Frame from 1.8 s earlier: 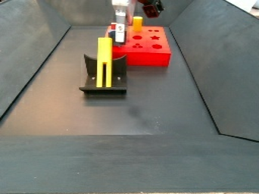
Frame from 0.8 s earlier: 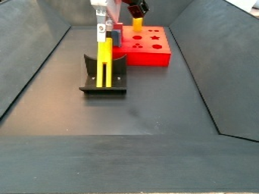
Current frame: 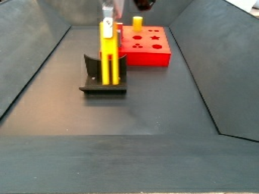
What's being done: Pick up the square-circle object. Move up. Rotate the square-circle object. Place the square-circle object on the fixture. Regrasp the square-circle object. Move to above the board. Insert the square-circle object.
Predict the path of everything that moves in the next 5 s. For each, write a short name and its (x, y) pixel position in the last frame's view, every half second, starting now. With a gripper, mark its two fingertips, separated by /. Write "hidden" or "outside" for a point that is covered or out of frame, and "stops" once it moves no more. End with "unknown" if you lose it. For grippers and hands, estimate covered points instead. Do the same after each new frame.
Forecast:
yellow two-pronged square-circle peg: (109, 52) (134, 32) (163, 18) (170, 16) (169, 16) (168, 17) (168, 17) (167, 17) (167, 18) (165, 37) (162, 55)
gripper: (111, 38)/(109, 36) (132, 19)/(133, 14) (163, 1)/outside outside outside/(174, 0) outside/(176, 0) outside outside outside (158, 24)/(174, 24) (155, 44)/(170, 44)

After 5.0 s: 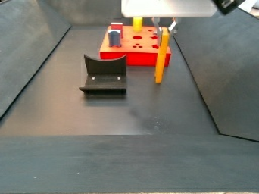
gripper: (155, 44)/(170, 44) (155, 45)/(169, 45) (149, 45)/(175, 45) (148, 28)/(182, 29) (150, 18)/(186, 21) (152, 16)/(186, 23) (155, 15)/(183, 25) (160, 14)/(178, 26) (164, 14)/(173, 26) (163, 29)/(170, 42) (162, 45)/(165, 52)

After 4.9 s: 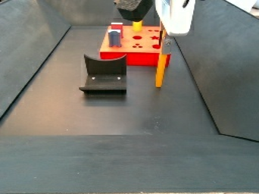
yellow two-pronged square-circle peg: (163, 57) (174, 41) (188, 25) (204, 6) (194, 4) hidden hidden hidden hidden (155, 2) (156, 5)
gripper: (162, 44)/(165, 53) (172, 33)/(176, 39) (190, 8)/(196, 13) outside outside outside outside outside outside outside outside

